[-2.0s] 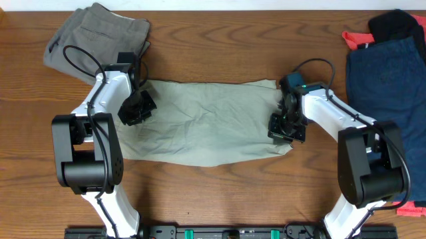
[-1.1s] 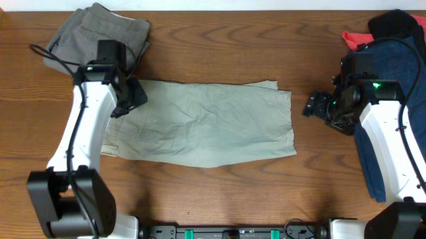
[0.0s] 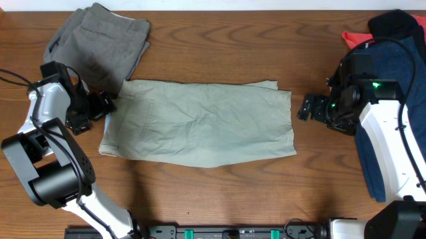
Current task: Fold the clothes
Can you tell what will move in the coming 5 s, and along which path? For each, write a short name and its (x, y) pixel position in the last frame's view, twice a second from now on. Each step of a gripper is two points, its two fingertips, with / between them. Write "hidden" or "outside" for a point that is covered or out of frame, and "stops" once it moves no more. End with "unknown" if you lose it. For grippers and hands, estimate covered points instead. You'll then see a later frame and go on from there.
light khaki shorts: (198, 122) (198, 122) (213, 123) (195, 122) (188, 120) (208, 116) (214, 118) (218, 118) (221, 117) (228, 116) (228, 117)
robot's left gripper: (92, 125)/(117, 109) (107, 126)/(131, 112) (137, 128)/(138, 128) (120, 114)/(121, 114) (142, 102)/(142, 102) (188, 88)/(189, 88) (196, 88)/(197, 88) (198, 85)/(198, 85) (217, 87)/(218, 87) (242, 89)/(242, 88) (243, 94)/(244, 94)
robot's right gripper: (298, 114)/(330, 125) (298, 115)/(330, 125) (296, 115)/(327, 125) (288, 108)/(318, 115) (259, 116)/(287, 120) (250, 121)/(268, 123) (259, 127)/(271, 129) (270, 125)/(277, 127) (261, 126)/(267, 127) (258, 125)/(266, 127) (267, 132)/(273, 133)

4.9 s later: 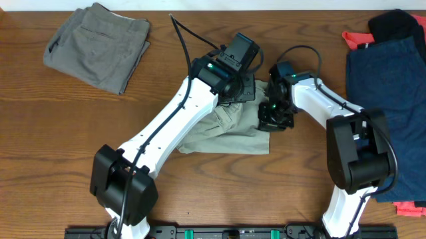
light khaki shorts: (228, 117) (231, 116) (233, 116) (234, 116) (234, 116) (234, 116) (238, 115) (246, 113) (248, 112) (248, 113) (252, 122)
robot's left gripper: (243, 93)/(243, 93) (243, 97)/(246, 97) (254, 110)/(260, 111) (246, 121)/(257, 122) (233, 127)/(240, 128) (248, 137)/(248, 137) (254, 145)/(255, 145) (265, 163)/(266, 163) (264, 131)/(265, 131) (270, 157)/(271, 157) (269, 162)/(273, 163)
robot's right gripper: (261, 130)/(267, 131) (286, 114)/(309, 122) (292, 113)/(314, 121) (287, 110)/(307, 118) (284, 91)/(289, 93) (259, 80)/(261, 81) (259, 91)/(261, 92) (288, 86)/(291, 88) (289, 83)/(294, 86) (281, 83)/(289, 85) (279, 82)/(295, 87)

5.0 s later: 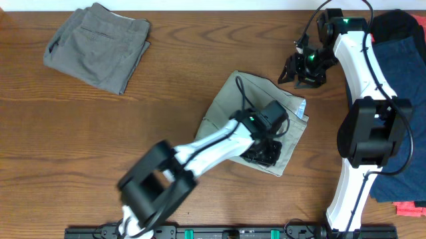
light khaki shorts: (252, 122) (252, 122) (252, 122) (237, 111) (198, 85) (160, 58) (135, 40) (130, 36) (125, 32) (120, 29) (120, 31)
robot's left gripper: (269, 162)/(273, 163) (191, 90)/(220, 89) (203, 104)/(225, 101) (223, 116)/(233, 115) (206, 110)/(207, 109) (153, 43)/(154, 43) (112, 19)/(113, 19) (96, 13)/(97, 13) (104, 12)/(104, 12) (102, 2)/(103, 2) (94, 11)/(96, 11)
robot's right gripper: (279, 82)/(295, 87) (297, 77)/(322, 90) (310, 79)/(336, 92) stops

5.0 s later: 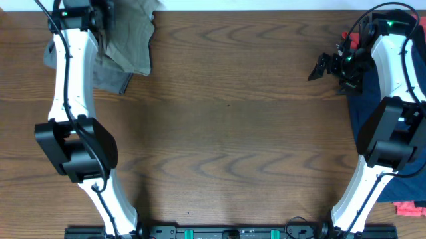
light khaki shorts: (120, 31) (109, 38) (105, 39) (102, 40) stops
robot's left gripper: (94, 11)/(96, 11) (61, 22)/(87, 21) (57, 40)/(89, 33) (73, 71)/(106, 55) (70, 128)/(112, 113) (110, 202)/(147, 191) (108, 193)/(145, 183) (124, 136)/(161, 146) (121, 129)/(156, 135) (117, 133)/(152, 135) (117, 133)/(151, 135)

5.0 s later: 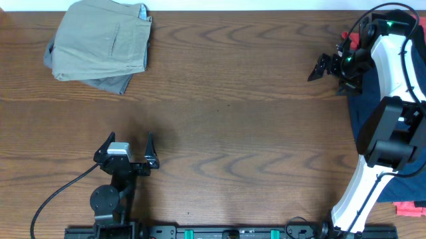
robot's right gripper: (310, 79)/(336, 93) (310, 79)/(335, 93) (312, 61)/(342, 72) (288, 70)/(331, 60) (308, 113)/(348, 107) (305, 134)/(341, 127) (306, 133)/(342, 127) (307, 134)/(342, 131) stops

